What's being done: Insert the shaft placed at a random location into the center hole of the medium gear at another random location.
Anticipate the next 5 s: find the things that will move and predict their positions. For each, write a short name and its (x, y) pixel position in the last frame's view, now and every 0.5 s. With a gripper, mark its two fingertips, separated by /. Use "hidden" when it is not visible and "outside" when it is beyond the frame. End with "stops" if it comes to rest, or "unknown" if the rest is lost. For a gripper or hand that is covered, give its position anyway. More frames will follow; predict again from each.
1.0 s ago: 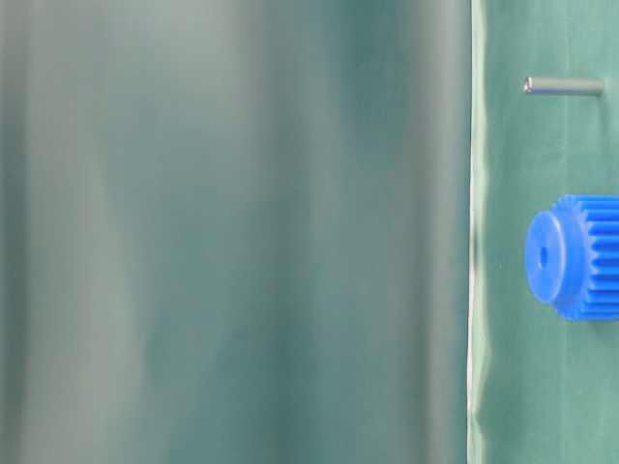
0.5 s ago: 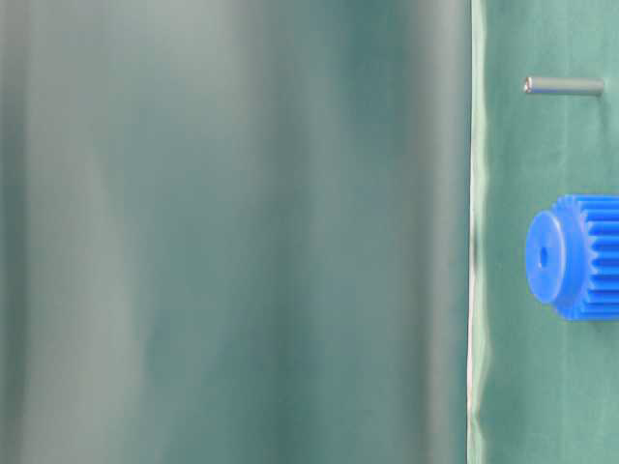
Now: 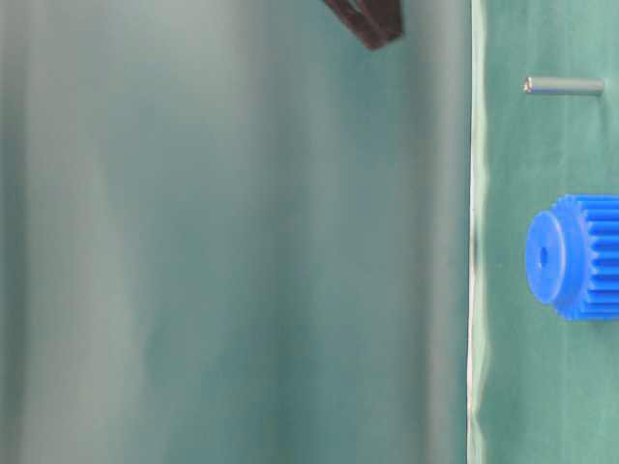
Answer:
silver metal shaft: (564, 86) (564, 86) (564, 86) (564, 86) (516, 85) (476, 93) (478, 144) (479, 196) (482, 230) (486, 252) (503, 261)
black robot gripper: (397, 37)/(376, 47) (518, 74)/(488, 77) (529, 85)/(508, 87) (539, 96)/(529, 96) (491, 95)/(483, 94) (451, 102)/(444, 101) (452, 153)/(446, 152) (453, 205)/(447, 203) (455, 240)/(449, 238) (457, 263)/(452, 260) (474, 273)/(468, 269)

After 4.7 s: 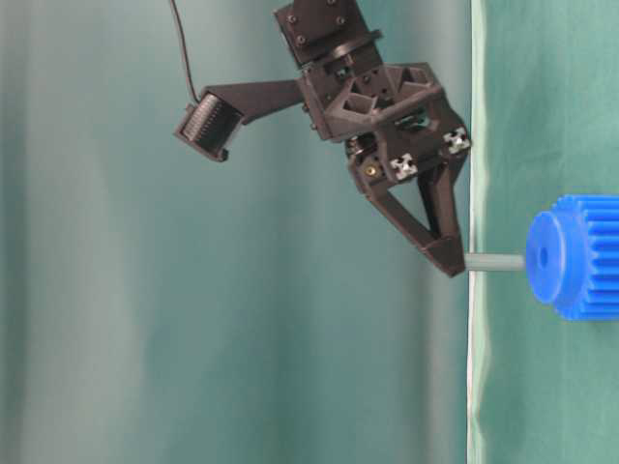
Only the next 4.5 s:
silver metal shaft: (487, 262) (516, 261) (544, 260) hidden hidden hidden (566, 260) stops
black robot gripper: (458, 274)/(453, 270) (487, 273)/(481, 269) (516, 273)/(509, 269) (533, 273)/(525, 269) (542, 274)/(529, 268) (528, 278)/(500, 265) (427, 283)/(422, 278) (414, 246)/(395, 232) (368, 121)/(352, 123) (352, 64)/(339, 75)

